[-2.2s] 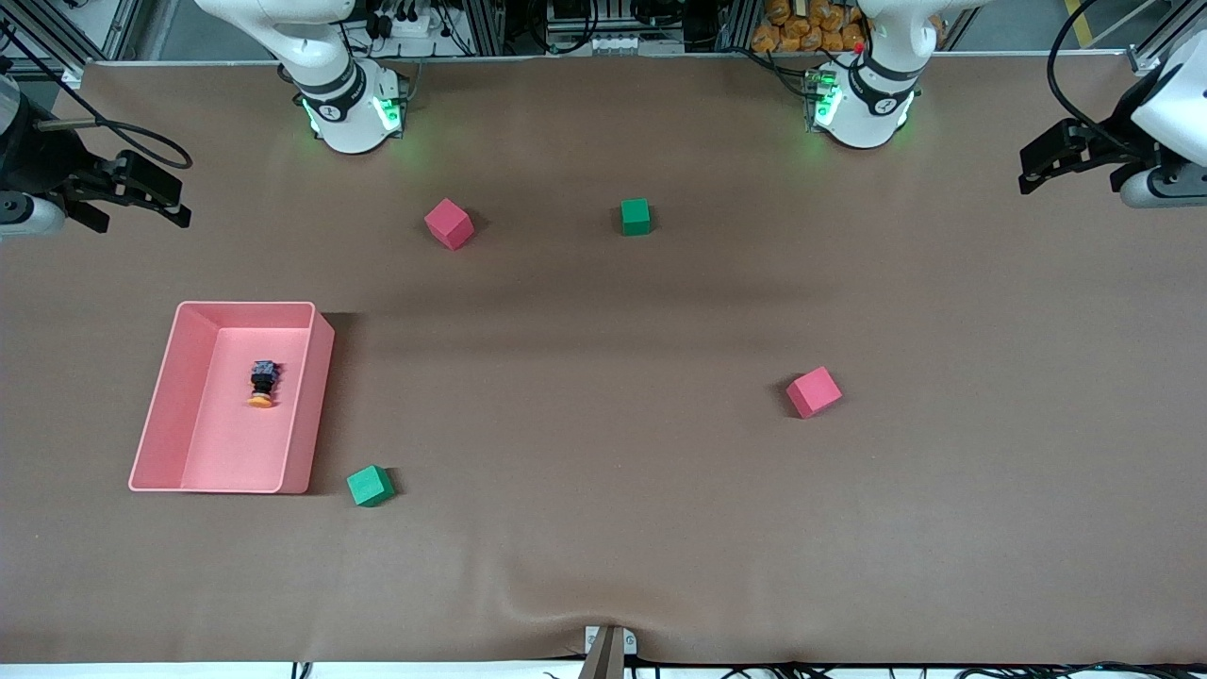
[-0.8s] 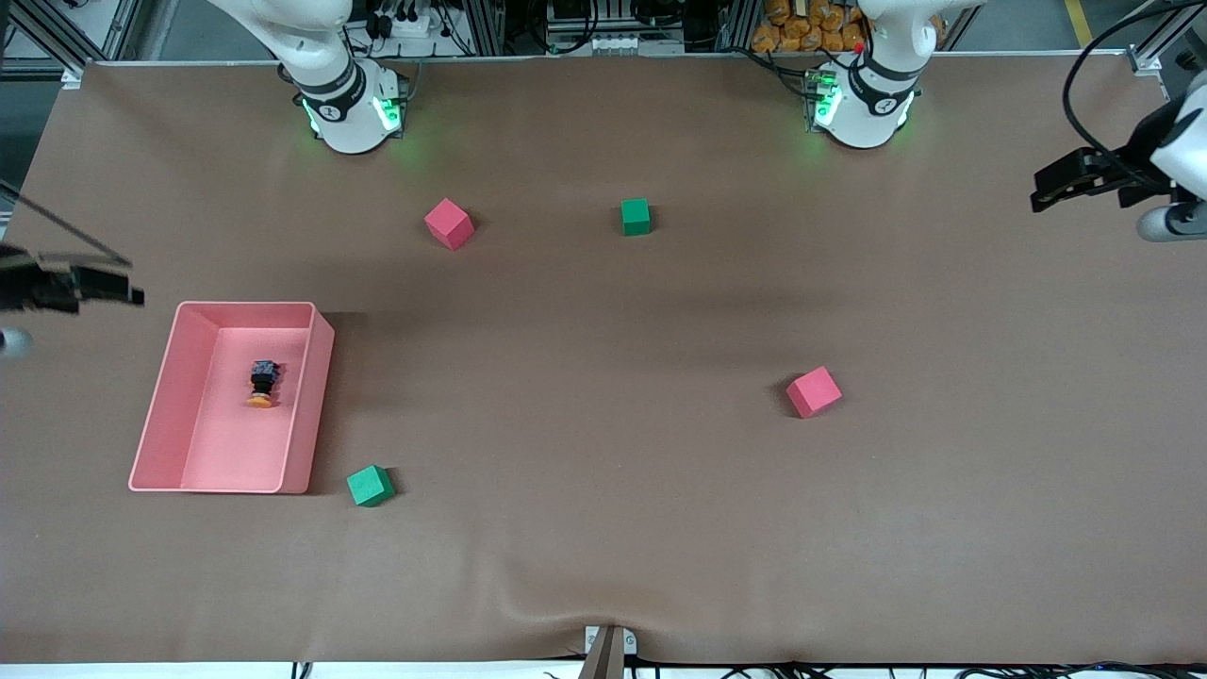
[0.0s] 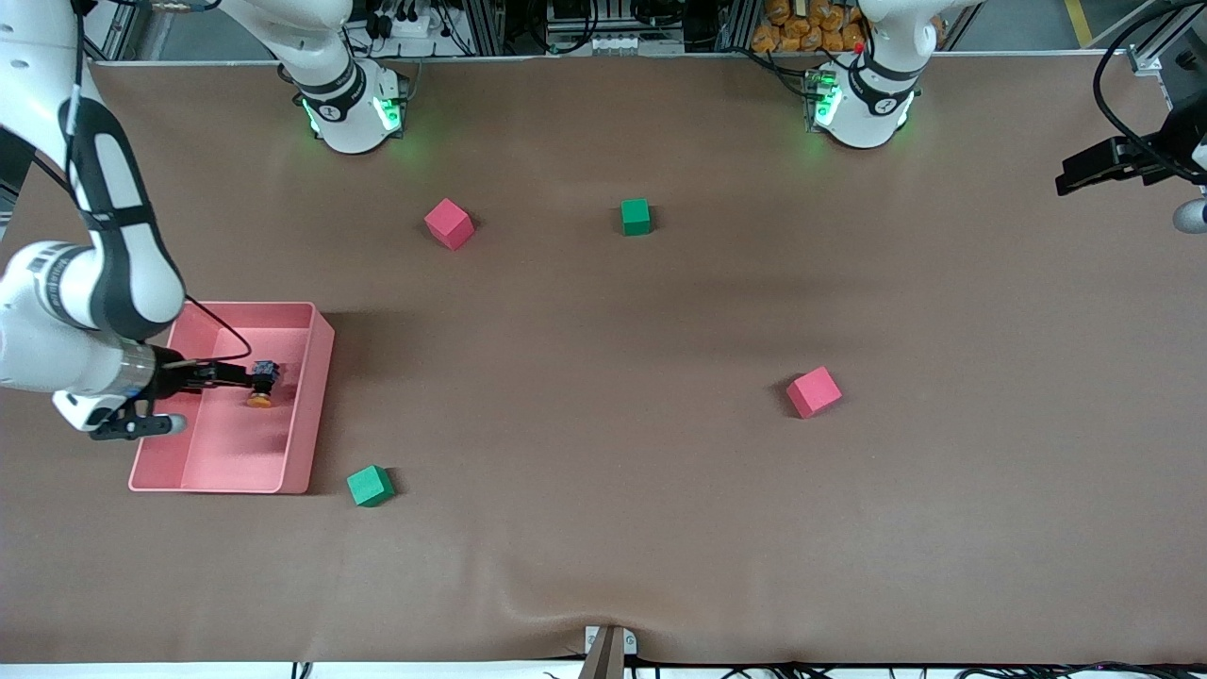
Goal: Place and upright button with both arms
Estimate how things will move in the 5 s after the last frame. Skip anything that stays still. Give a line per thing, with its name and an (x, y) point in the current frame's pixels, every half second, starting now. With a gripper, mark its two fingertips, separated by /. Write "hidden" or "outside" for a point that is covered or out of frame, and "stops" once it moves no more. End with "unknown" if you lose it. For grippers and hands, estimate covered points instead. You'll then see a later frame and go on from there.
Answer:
black push button with orange cap: (264, 383) (264, 383) (264, 383) (293, 380) (329, 377) (453, 374) (604, 357) (654, 350) stops
robot's left gripper: (1062, 188)/(1142, 177) (1103, 177)/(1183, 159) (1100, 146)/(1182, 129) (1082, 152)/(1157, 149) (1090, 181)/(1161, 176) (1100, 180)/(1176, 174) (1106, 178)/(1182, 172) (1110, 178)/(1186, 170) (1110, 178)/(1187, 170) (1104, 178)/(1182, 171) (1037, 197)/(1113, 200)
robot's right gripper: (199, 386)/(247, 381) (240, 392)/(285, 387) (252, 395)/(283, 392) (240, 399)/(256, 398) (224, 397)/(242, 395) (441, 390)/(461, 389) (621, 359)/(639, 357) (643, 364)/(660, 362) (637, 366)/(677, 359) (567, 394)/(622, 388) (365, 429)/(433, 429)

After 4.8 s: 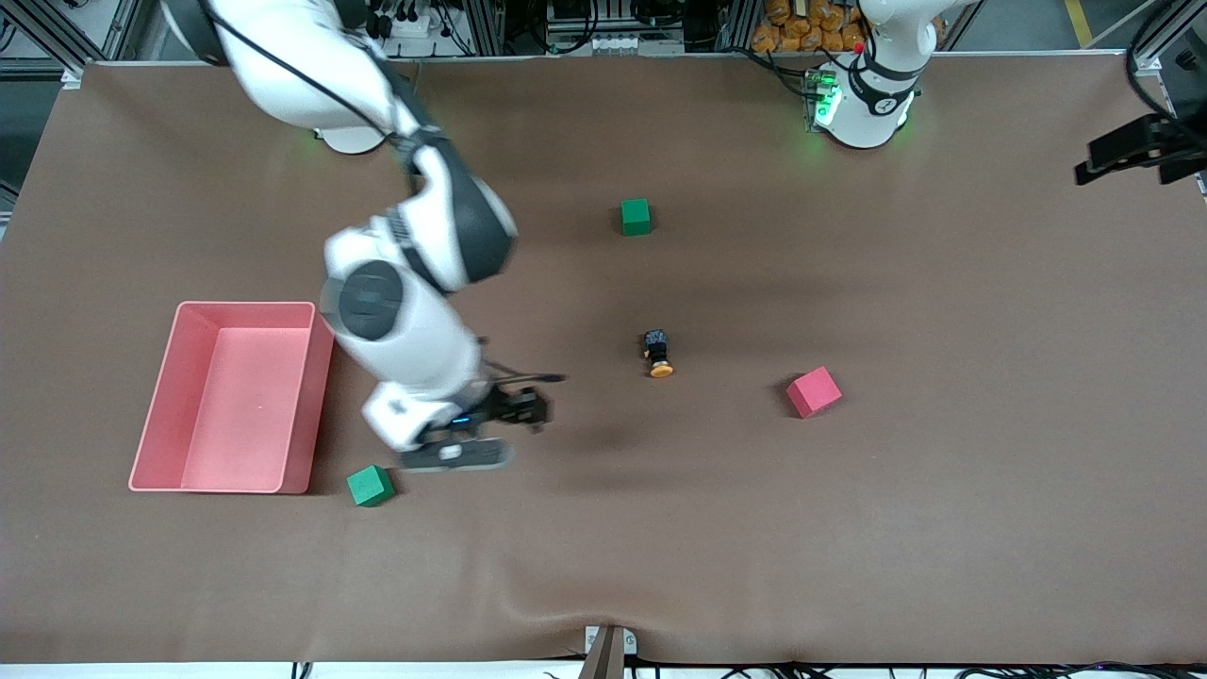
robot's left gripper: (1081, 178)/(1159, 175) (972, 251)/(1042, 261) (824, 312)/(887, 317) (710, 348)/(767, 345) (646, 358)/(696, 350) (641, 360)/(690, 351) (635, 355)/(679, 345) (635, 353)/(675, 343) (640, 351)/(672, 343) (643, 348)/(663, 342) (622, 350)/(643, 342)
robot's right gripper: (475, 429)/(536, 425) (209, 390)/(282, 393) (49, 324)/(122, 330) (56, 256)/(129, 260) (62, 258)/(135, 262) (61, 258)/(134, 262) (57, 255)/(132, 259) stops

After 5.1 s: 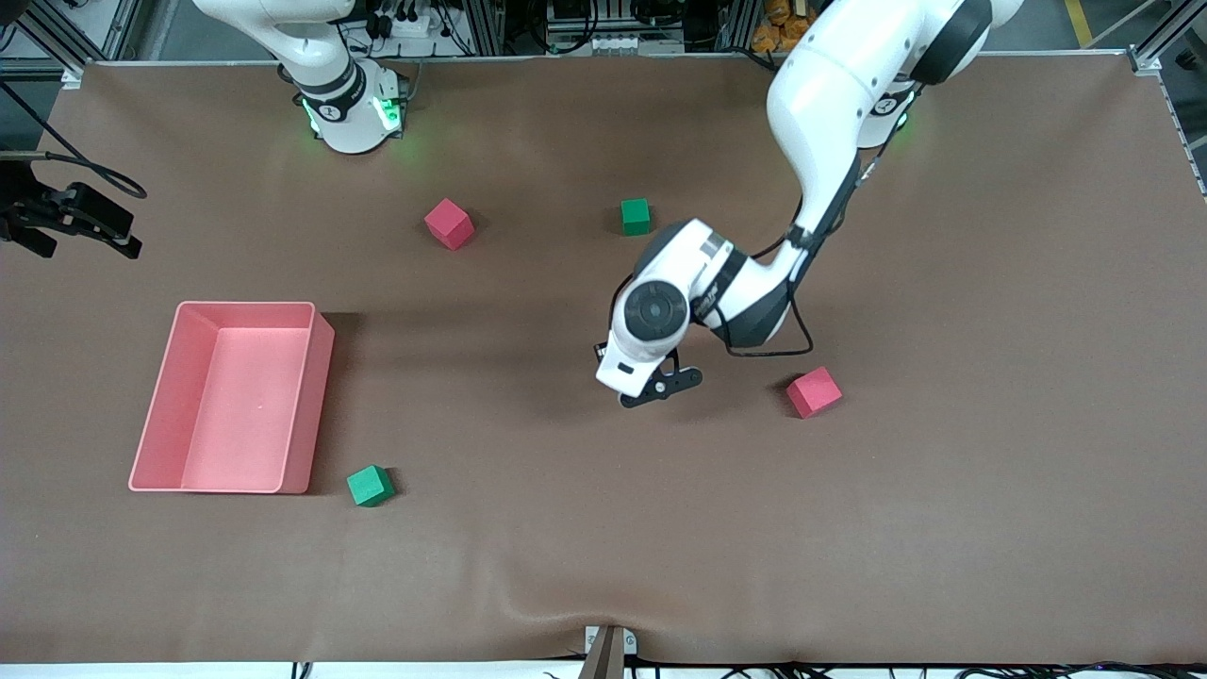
black push button with orange cap: hidden (603, 338) (589, 338) (572, 325) (579, 320) stops
robot's left gripper: (622, 352)/(644, 344) (585, 337)/(608, 327) (575, 346)/(596, 335) (561, 338)/(582, 330) (574, 332)/(594, 325) (570, 327)/(596, 318) (538, 276)/(579, 254) (533, 261)/(578, 234) (594, 270)/(650, 236) (791, 342)/(853, 308) (980, 307)/(1056, 283)

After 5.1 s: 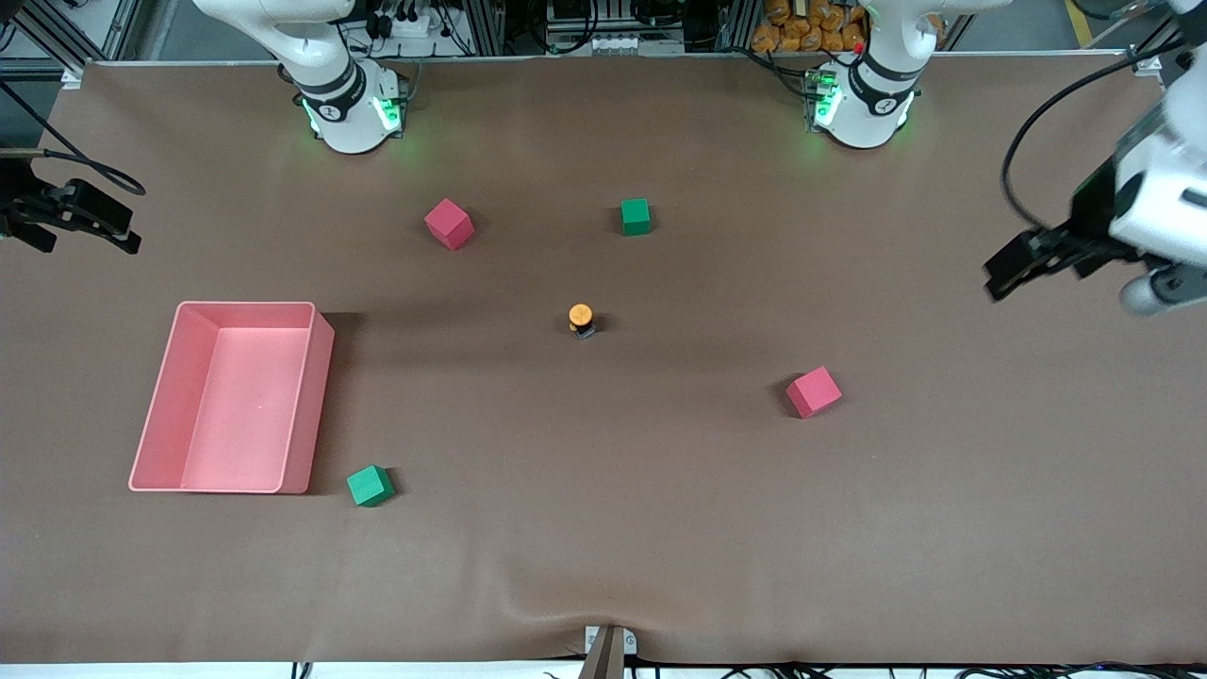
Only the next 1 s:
robot's left gripper: (995, 294)/(1073, 272) (1024, 237)/(1109, 224) (1031, 202)/(1112, 194)

